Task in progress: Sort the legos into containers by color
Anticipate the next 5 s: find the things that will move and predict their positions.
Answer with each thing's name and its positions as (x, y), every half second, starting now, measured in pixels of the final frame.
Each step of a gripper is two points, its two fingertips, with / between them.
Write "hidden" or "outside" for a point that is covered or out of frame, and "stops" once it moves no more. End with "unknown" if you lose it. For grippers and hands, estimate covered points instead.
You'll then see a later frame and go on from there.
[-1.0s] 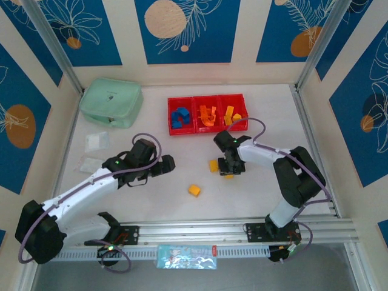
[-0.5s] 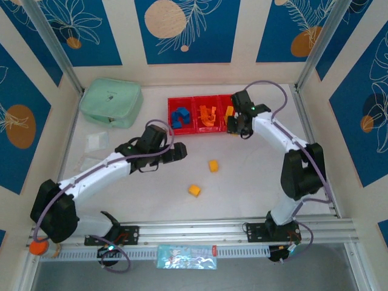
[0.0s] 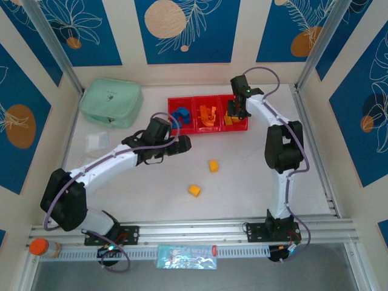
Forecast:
yellow lego brick: (231, 114) (226, 112) (224, 110) (224, 110) (224, 110) (224, 110) hidden (223, 110) stops
yellow lego brick: (213, 165) (213, 165) (214, 165) (215, 164) (227, 136) (231, 119) stops
yellow lego brick: (194, 190) (194, 190) (194, 190) (194, 190) (194, 190) (194, 190) (194, 190) (194, 190) (195, 191) (199, 189) (206, 172)
robot's left gripper: (168, 149)/(187, 144) (166, 149)/(185, 143) (154, 162)/(173, 156) (150, 166)/(169, 160) (156, 160)/(176, 154) (163, 149)/(182, 143) (160, 148)/(179, 142) (144, 165)/(164, 159) (135, 177)/(155, 168) (135, 179)/(155, 170) (139, 174)/(158, 166)
robot's right gripper: (233, 113)/(240, 114) (227, 116)/(239, 116) (211, 161)/(227, 159) (211, 167)/(219, 166) (225, 133)/(232, 134) (228, 109)/(238, 110) (224, 113)/(237, 114) (198, 165)/(213, 161) (187, 191)/(202, 183) (195, 188)/(204, 183) (202, 171)/(208, 169)

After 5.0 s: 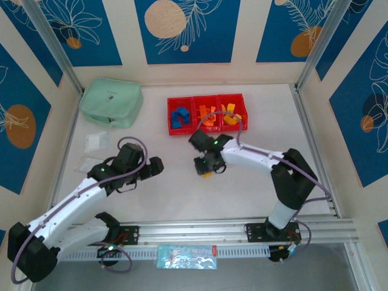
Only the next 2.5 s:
yellow lego brick: (206, 172) (230, 119) (228, 113) stops
robot's left gripper: (139, 173)/(159, 166) (152, 153)/(171, 146) (152, 145)/(172, 139) (110, 140)/(132, 134) (114, 142)/(135, 142) (113, 138)/(134, 138)
robot's right gripper: (203, 170)/(209, 168) (226, 115)/(232, 115) (226, 103)/(240, 104) (255, 120)/(277, 124) (250, 137)/(270, 139) (247, 135)/(267, 135)

